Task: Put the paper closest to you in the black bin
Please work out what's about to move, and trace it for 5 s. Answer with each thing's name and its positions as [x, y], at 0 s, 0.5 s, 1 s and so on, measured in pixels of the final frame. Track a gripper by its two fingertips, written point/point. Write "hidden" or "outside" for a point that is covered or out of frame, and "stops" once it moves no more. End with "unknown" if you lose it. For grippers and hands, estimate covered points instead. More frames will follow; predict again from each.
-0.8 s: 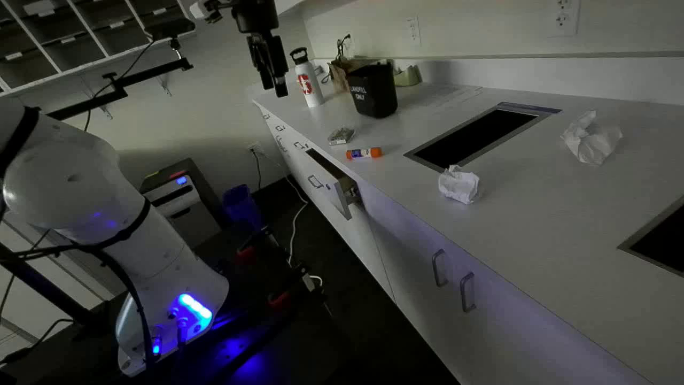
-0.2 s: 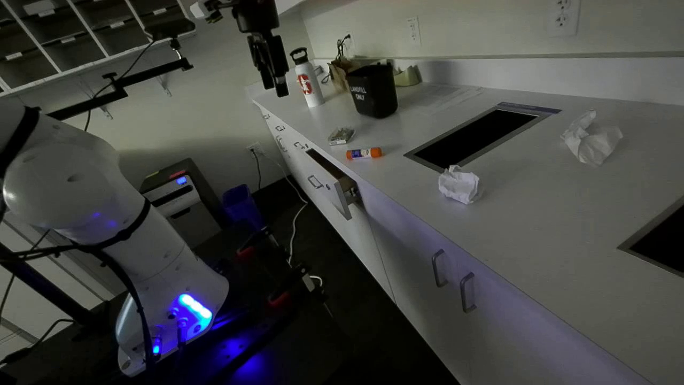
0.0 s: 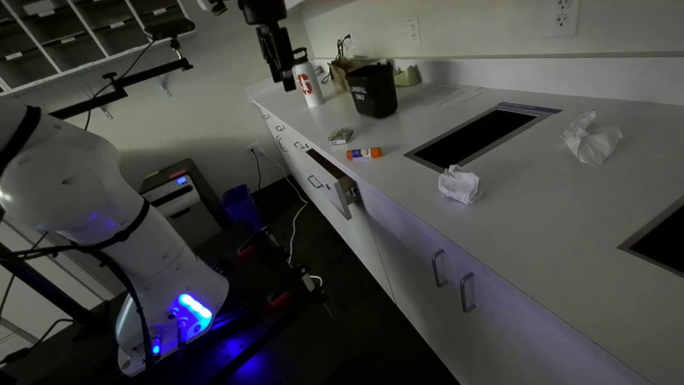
crumpled white paper: [458, 185] [458, 185] [458, 185] [458, 185] [458, 185] [459, 185] [462, 185] [458, 172] [412, 116] [361, 78] [327, 66]
gripper: [291, 90]/[280, 82] [343, 92]/[339, 76] [397, 125]/[403, 101] [433, 159]/[451, 133] [447, 184]/[469, 160] [455, 188]/[467, 174] [463, 179]/[464, 178] [459, 168]/[459, 167] [414, 113]/[414, 113] [358, 74]/[358, 74] [322, 61]/[322, 61]

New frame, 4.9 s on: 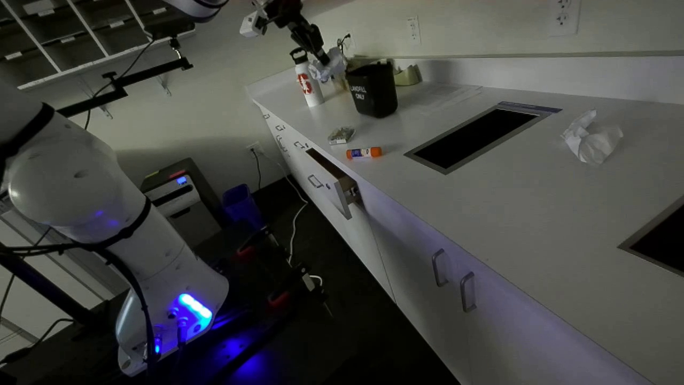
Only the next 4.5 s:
crumpled white paper: [328, 66] [319, 64] [316, 60] [332, 51] [352, 52] [364, 63] hidden hidden hidden hidden
gripper: [327, 63]/[326, 63] [310, 65]/[310, 65] [312, 58]/[312, 58] [331, 48]/[331, 48] [351, 52]/[351, 52] [363, 58]/[363, 58] [369, 57]/[362, 60] [369, 40]/[354, 48] [352, 26]/[335, 34] [328, 27]/[310, 33]

